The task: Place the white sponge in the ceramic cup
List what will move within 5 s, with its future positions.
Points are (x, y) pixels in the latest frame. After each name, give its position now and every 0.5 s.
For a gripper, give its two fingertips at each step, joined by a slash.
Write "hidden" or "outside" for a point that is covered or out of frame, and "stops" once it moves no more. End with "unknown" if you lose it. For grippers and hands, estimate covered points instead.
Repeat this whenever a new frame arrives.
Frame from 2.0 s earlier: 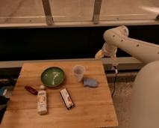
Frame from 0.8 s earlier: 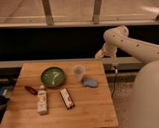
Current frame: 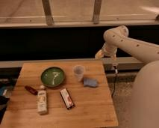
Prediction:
robot's right gripper: (96, 59)/(112, 59) (94, 61)/(110, 61) (88, 71)/(104, 70) (88, 71)/(104, 70) (89, 73)/(104, 72) (89, 76)/(104, 77) (86, 79)/(101, 80) (84, 81)/(98, 81) (84, 82)/(98, 83) (86, 83)/(96, 83) (90, 83)/(92, 83)

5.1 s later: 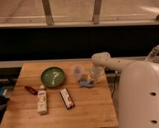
blue sponge: (87, 83) (87, 80) (90, 71) (92, 63) (91, 60) (89, 62) (86, 65) (83, 66) (82, 67) (81, 68) (81, 68)
robot's right gripper: (90, 82)/(91, 82) (91, 78)/(92, 78) (94, 70)/(95, 70) (97, 61)/(98, 61) (95, 57)/(96, 57) (92, 60)/(94, 60) (90, 62)/(91, 62) (87, 63)/(88, 63) (84, 65)/(85, 64) stops

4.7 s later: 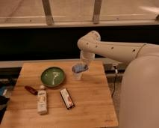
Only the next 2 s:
robot's right gripper: (84, 65)/(86, 65) (85, 65)/(86, 65) (85, 65)/(86, 65) (83, 66)/(88, 64) (78, 67)/(93, 63)

